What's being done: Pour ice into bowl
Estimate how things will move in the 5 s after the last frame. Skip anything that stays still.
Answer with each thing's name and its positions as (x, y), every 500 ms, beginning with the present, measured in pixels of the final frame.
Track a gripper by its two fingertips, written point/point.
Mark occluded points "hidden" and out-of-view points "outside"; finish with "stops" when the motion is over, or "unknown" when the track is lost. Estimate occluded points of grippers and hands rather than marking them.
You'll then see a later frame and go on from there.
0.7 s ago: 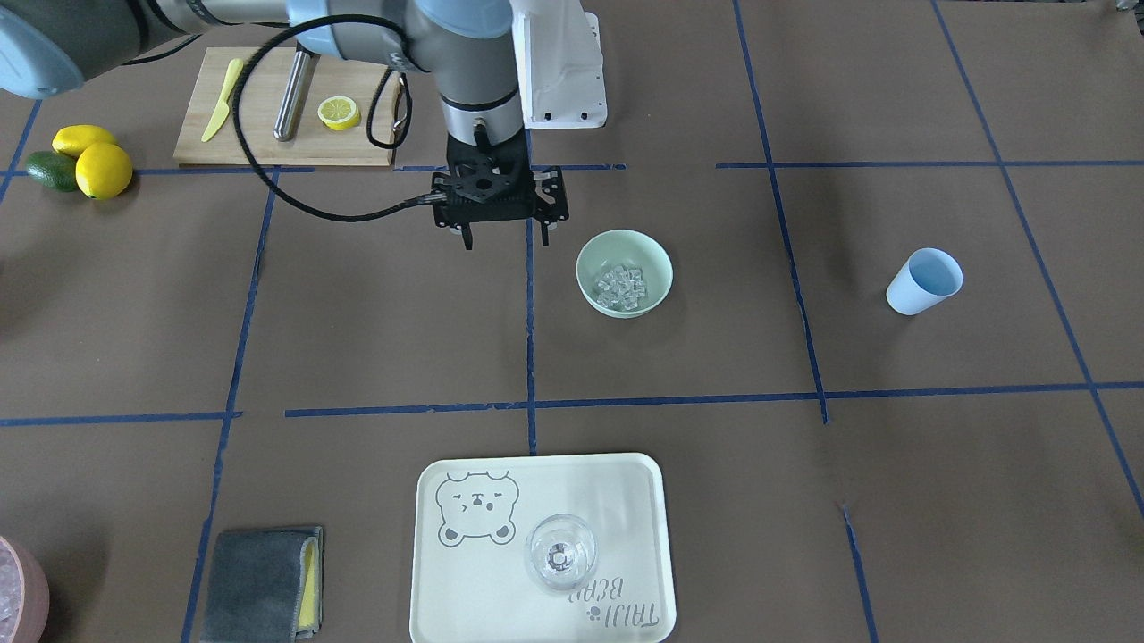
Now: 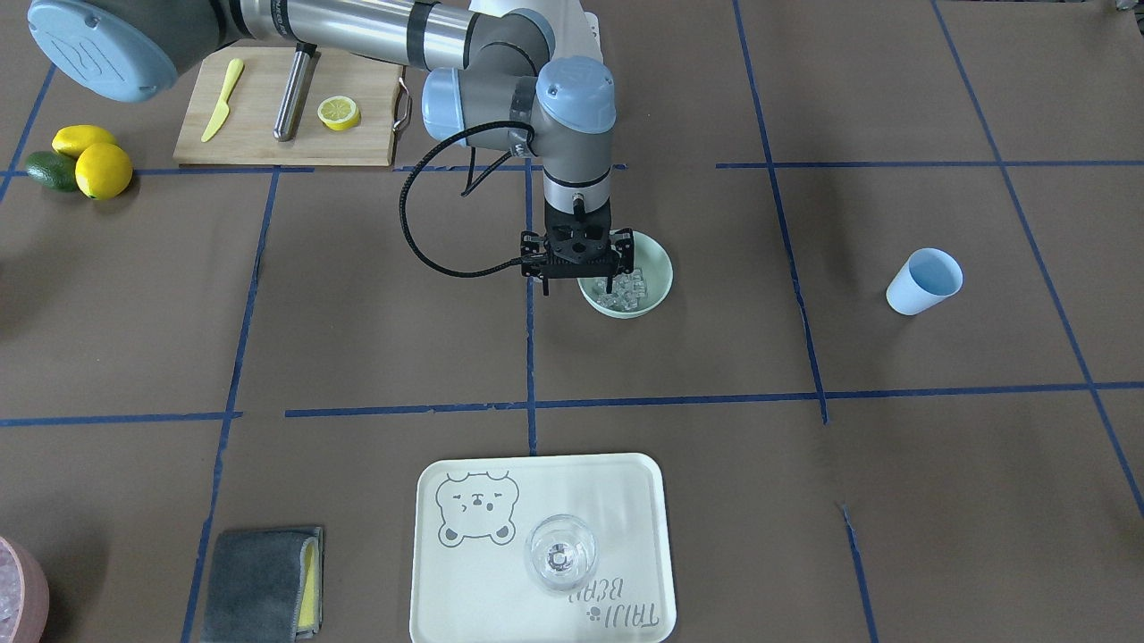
green bowl with ice: (624, 273) (594, 273) (565, 273) (535, 273) (385, 291) (232, 310) (151, 318) (144, 314) (137, 310) stops
robot's left gripper: outside outside outside outside outside outside outside outside outside outside outside/(1139, 202)
robot's right gripper: (606, 290)/(548, 292) (592, 292)/(574, 293) (583, 278)/(580, 278) (492, 283)/(489, 284) (293, 327)/(290, 328) (133, 330)/(130, 331) (96, 338)/(93, 339) (99, 327)/(86, 332) (52, 356)/outside outside outside

